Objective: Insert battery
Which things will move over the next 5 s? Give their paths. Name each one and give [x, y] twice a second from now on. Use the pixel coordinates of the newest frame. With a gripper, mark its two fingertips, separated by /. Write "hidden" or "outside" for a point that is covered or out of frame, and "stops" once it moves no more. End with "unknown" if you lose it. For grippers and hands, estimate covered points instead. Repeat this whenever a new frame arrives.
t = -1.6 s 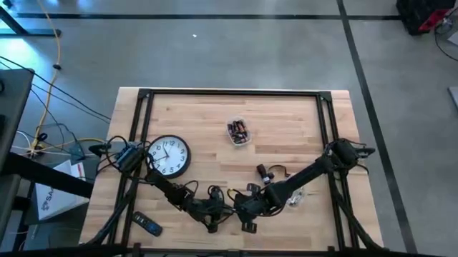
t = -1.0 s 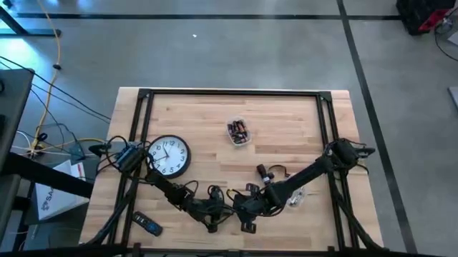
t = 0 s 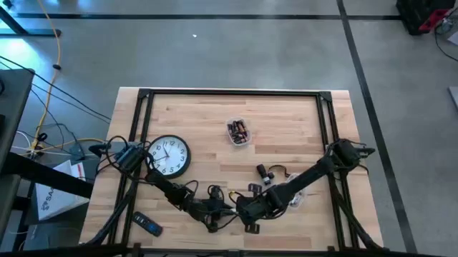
white cylindrical battery holder: hidden hidden hidden hidden hidden hidden hidden hidden [249, 202] [253, 191] [260, 175]
left gripper: [235, 213]/[235, 209] [235, 213]/[235, 209] [235, 213]/[235, 209] [235, 213]/[235, 209] [235, 213]/[235, 209] [235, 213]/[235, 209] [237, 212]/[237, 208] [241, 209]/[242, 205] [245, 206]/[246, 201] [250, 193]/[252, 188] [256, 177]/[258, 172]
right gripper: [230, 213]/[232, 208] [228, 214]/[229, 208] [226, 214]/[226, 208] [222, 214]/[223, 208] [221, 213]/[222, 208] [221, 214]/[221, 207] [226, 211]/[227, 204] [242, 203]/[243, 196] [257, 196]/[259, 188] [264, 188]/[266, 180] [267, 182]/[270, 172]

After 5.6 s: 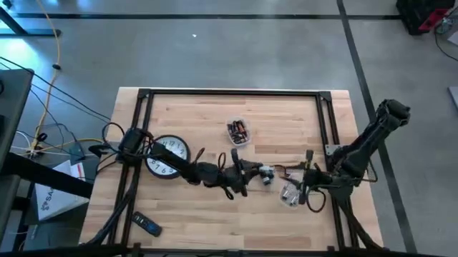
white cylindrical battery holder: [266, 169] [263, 161] [265, 159] [267, 160] [269, 165] [270, 165] [271, 160] [273, 155] [273, 154] hidden hidden
left gripper: [263, 171]/[263, 166] [258, 161]/[259, 158] [260, 160]/[261, 156] [262, 163]/[262, 157] [265, 169]/[264, 163] [268, 169]/[265, 163] [270, 163]/[268, 159] [272, 158]/[270, 155] stops
right gripper: [280, 177]/[283, 167] [276, 166]/[276, 156] [274, 171]/[275, 156] [273, 168]/[276, 152] [273, 168]/[276, 155] [273, 169]/[275, 156] [273, 166]/[276, 154] [273, 162]/[276, 152] [270, 157]/[274, 150] stops

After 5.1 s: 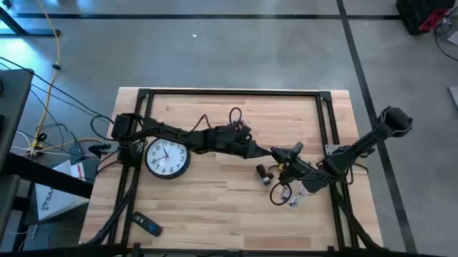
white cylindrical battery holder: hidden hidden [296, 151] [289, 153] [283, 156] [279, 160] [276, 164] [280, 164] [266, 163] [243, 171] [241, 172]
black flashlight body: [263, 174] [263, 174] [263, 174] [263, 172] [263, 172] [263, 175] [263, 176] [261, 163] [240, 163] [230, 173] [228, 172]
left gripper: [272, 155]/[270, 152] [268, 167]/[269, 161] [265, 178]/[269, 171] [264, 176]/[266, 170] [264, 175]/[264, 170] [264, 178]/[265, 173] [265, 178]/[266, 173] [260, 169]/[261, 160] [239, 171]/[241, 160] [231, 181]/[235, 169] [230, 179]/[234, 168]
right gripper: [270, 154]/[271, 148] [282, 154]/[283, 147] [293, 154]/[296, 147] [287, 156]/[289, 149] [280, 159]/[282, 152] [276, 163]/[278, 157] [273, 168]/[276, 161] [276, 168]/[277, 159] [260, 168]/[260, 158] [241, 175]/[238, 166] [238, 177]/[236, 167]

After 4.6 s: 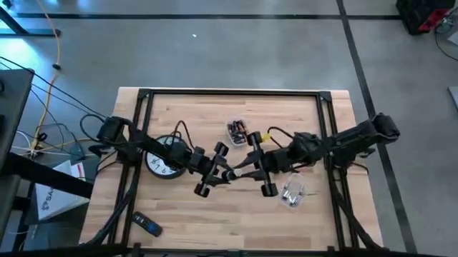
white cylindrical battery holder: [238, 173] [241, 172] [240, 166] [240, 165] [240, 166] [240, 166] [239, 166] [236, 167] [234, 166] [234, 162] [236, 159]
black flashlight body: [228, 176] [228, 171] [233, 168] [233, 167] [233, 167] [233, 167] [233, 167] [232, 167] [230, 166] [230, 163] [232, 160]
left gripper: [230, 183]/[234, 171] [230, 178]/[234, 167] [235, 174]/[238, 162] [236, 174]/[238, 162] [236, 174]/[238, 162] [236, 174]/[238, 162] [236, 174]/[238, 162] [235, 175]/[237, 162] [233, 173]/[236, 161] [233, 170]/[235, 158] [237, 167]/[237, 154]
right gripper: [237, 176]/[234, 168] [238, 177]/[236, 167] [239, 171]/[237, 162] [239, 170]/[236, 161] [239, 170]/[237, 161] [239, 171]/[237, 161] [238, 171]/[236, 161] [236, 173]/[234, 161] [234, 172]/[233, 157] [231, 170]/[230, 154] [232, 166]/[231, 153]

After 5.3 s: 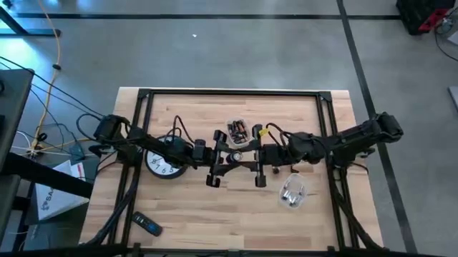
white cylindrical battery holder: [237, 157] [238, 161] [240, 163] [240, 163] [241, 163] [242, 166] [242, 170] stops
black flashlight body: [234, 158] [238, 162] [240, 164] [240, 164] [241, 165] [241, 167] [241, 172] stops
left gripper: [239, 165]/[239, 151] [248, 169]/[245, 155] [249, 171]/[246, 158] [249, 171]/[246, 158] [249, 171]/[246, 160] [248, 174]/[246, 164] [248, 178]/[246, 168] stops
right gripper: [233, 163]/[232, 151] [235, 166]/[235, 156] [237, 168]/[236, 159] [237, 168]/[236, 159] [237, 169]/[237, 159] [246, 170]/[247, 159] [267, 169]/[270, 156] [277, 172]/[277, 160] [277, 174]/[275, 166] [271, 173]/[269, 166] [261, 172]/[260, 165]

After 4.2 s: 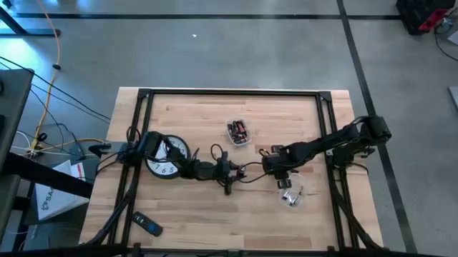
black flashlight body: [241, 171] [241, 172] [242, 173] [242, 174] [244, 175] [247, 181] [250, 188] stops
black flashlight cap with strap: hidden hidden hidden [249, 167] [243, 166] [246, 174] [250, 182] [254, 190] stops
left gripper: [247, 176]/[245, 168] [247, 177]/[245, 169] [247, 178]/[245, 169] [248, 179]/[246, 170] [250, 180]/[247, 171] [253, 186]/[252, 178] [256, 193]/[256, 184] [256, 198]/[256, 189] stops
right gripper: [277, 173]/[275, 167] [267, 173]/[265, 166] [257, 172]/[256, 165] [248, 170]/[247, 163] [240, 170]/[240, 162] [244, 178]/[242, 170] [250, 186]/[247, 178] [256, 194]/[252, 187] stops

